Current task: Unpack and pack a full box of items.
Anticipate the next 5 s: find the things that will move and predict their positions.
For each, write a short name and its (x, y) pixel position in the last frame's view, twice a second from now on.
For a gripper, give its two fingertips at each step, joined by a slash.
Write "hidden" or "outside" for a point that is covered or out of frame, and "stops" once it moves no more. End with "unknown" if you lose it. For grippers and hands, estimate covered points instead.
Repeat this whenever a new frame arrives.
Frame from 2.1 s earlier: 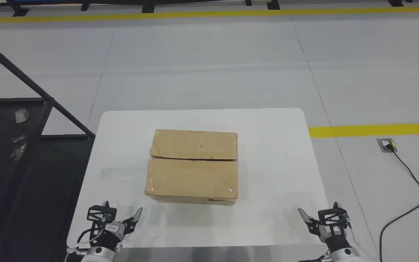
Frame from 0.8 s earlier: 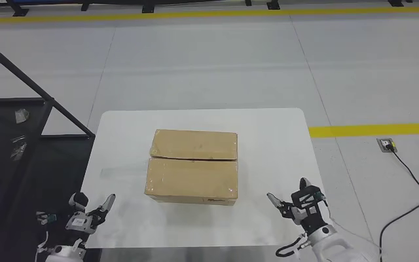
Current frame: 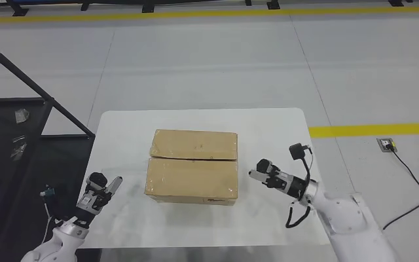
cardboard box: (192, 168) (192, 168) (191, 171) (191, 182) (191, 182) (191, 182) (192, 182) (192, 173) stops
robot's left gripper: (98, 174)/(121, 179) (102, 174)/(126, 178) (104, 173)/(128, 176) (128, 187)/(149, 213) (134, 192)/(157, 220) (135, 191)/(158, 219) (136, 190)/(160, 218) (137, 192)/(161, 220) (137, 198)/(161, 224) (135, 199)/(159, 226) (104, 188)/(132, 206)
robot's right gripper: (250, 174)/(259, 164) (234, 167)/(239, 162) (243, 193)/(233, 180) (227, 227)/(229, 205) (241, 176)/(230, 172) (234, 159)/(224, 178) (236, 135)/(228, 155) (230, 108)/(227, 128) (220, 100)/(226, 115) (210, 108)/(225, 117) (185, 138)/(195, 153)

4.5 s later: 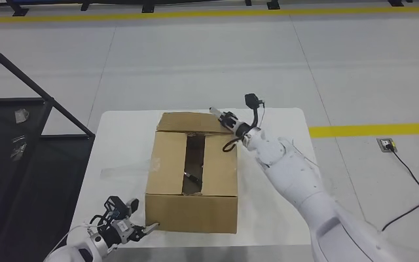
cardboard box: (192, 174) (192, 172) (191, 171) (189, 170) (186, 170) (183, 170) stops
robot's left gripper: (135, 199)/(159, 226) (104, 188)/(132, 206) (100, 184)/(133, 188) (106, 186)/(138, 201) (126, 177)/(161, 192) (94, 176)/(130, 180) (80, 182)/(117, 180) (82, 182)/(120, 181) (91, 180)/(131, 187) (161, 176)/(189, 191) (179, 173)/(202, 182)
robot's right gripper: (210, 108)/(225, 117) (185, 138)/(195, 153) (174, 146)/(187, 163) (168, 138)/(174, 156) (153, 137)/(163, 150) (165, 142)/(169, 147) (184, 148)/(182, 146) (191, 165)/(186, 154) (193, 180)/(190, 159) (223, 195)/(221, 162) (250, 185)/(237, 151)

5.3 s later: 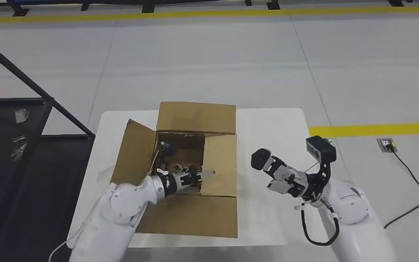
cardboard box: (181, 170) (181, 170) (185, 170) stops
robot's left gripper: (195, 171)/(214, 172) (206, 175)/(221, 174) (216, 165)/(228, 169) (245, 165)/(266, 171) (252, 167)/(277, 174) (182, 147)/(194, 158) (82, 169)/(73, 174) (80, 179)/(69, 184) (83, 179)/(75, 179) (89, 182)/(83, 178) (114, 182)/(122, 184)
robot's right gripper: (272, 188)/(253, 153) (275, 192)/(256, 158) (303, 178)/(282, 147) (326, 178)/(305, 147) (334, 184)/(320, 151) (267, 136)/(275, 115) (187, 155)/(213, 138) (187, 170)/(214, 153) (186, 182)/(209, 153) (176, 189)/(197, 159) (176, 189)/(197, 159)

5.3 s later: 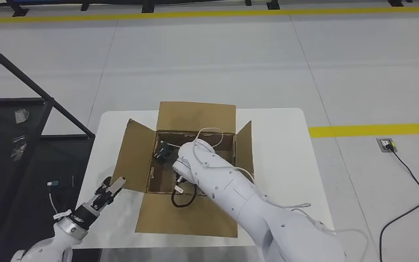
cardboard box: (187, 170) (187, 170) (187, 172) (188, 175) (190, 176) (192, 178) (193, 178) (194, 178) (191, 175) (187, 172) (185, 170)
green-handled ratchet wrench: (194, 179) (194, 179) (195, 182) (195, 185) (196, 186) (198, 187) (198, 187) (199, 187) (193, 182) (191, 174) (190, 165)
robot's left gripper: (116, 180)/(123, 179) (123, 179)/(127, 178) (126, 180)/(127, 180) (123, 190)/(123, 189) (124, 195)/(124, 195) (128, 199)/(128, 199) (130, 200)/(130, 200) (133, 201)/(133, 201) (129, 194)/(130, 194) (125, 179)/(125, 179) (118, 179)/(123, 179)
robot's right gripper: (175, 186)/(197, 157) (174, 187)/(194, 156) (177, 194)/(193, 161) (180, 199)/(197, 167) (182, 196)/(196, 175) (188, 194)/(199, 179) (191, 194)/(201, 179) (196, 188)/(197, 186) (189, 182)/(189, 181) (184, 178)/(184, 177) (181, 167)/(182, 166)

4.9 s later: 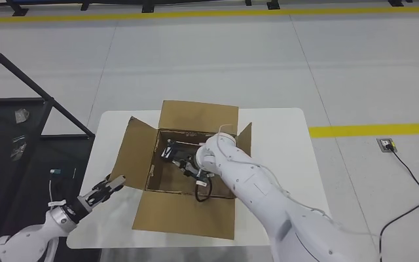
green-handled ratchet wrench: (191, 167) (190, 167) (191, 175) (218, 169) (283, 153) (285, 159) (287, 166) (289, 172) stops
robot's left gripper: (120, 177)/(124, 177) (112, 183)/(117, 185) (113, 187)/(117, 189) (113, 192)/(117, 195) (114, 194)/(118, 198) (113, 196)/(116, 200) (111, 199)/(113, 203) (111, 199)/(114, 202) (113, 198)/(116, 202) (103, 203)/(102, 210) (108, 211)/(109, 224)
robot's right gripper: (182, 169)/(183, 168) (177, 166)/(178, 165) (192, 172)/(193, 171) (194, 161)/(195, 160) (279, 153)/(281, 152) (288, 169)/(289, 169) (287, 169)/(288, 169) (282, 163)/(297, 162) (242, 167)/(263, 140) (181, 185)/(186, 150) (183, 184)/(192, 146)

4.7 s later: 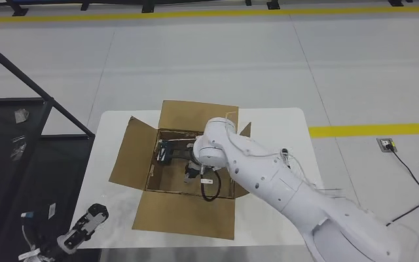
cardboard box: (185, 170) (185, 170) (185, 170) (185, 170) (185, 171) (185, 172) (184, 176) (184, 179) (184, 179) (183, 180) (182, 183)
robot's left gripper: (103, 207)/(102, 217) (111, 207)/(112, 219) (118, 204)/(125, 207) (135, 213)/(143, 215) (151, 216)/(152, 216) (154, 221)/(154, 221) (154, 233)/(158, 235) (148, 236)/(154, 243) (155, 242)/(150, 243) (153, 241)/(153, 241) (153, 249)/(153, 249)
robot's right gripper: (185, 184)/(193, 147) (183, 183)/(192, 146) (190, 183)/(196, 146) (207, 185)/(204, 149) (208, 188)/(202, 153) (209, 189)/(201, 154) (209, 189)/(201, 154) (207, 191)/(198, 156) (207, 190)/(196, 156) (206, 193)/(194, 159) (202, 196)/(189, 162)

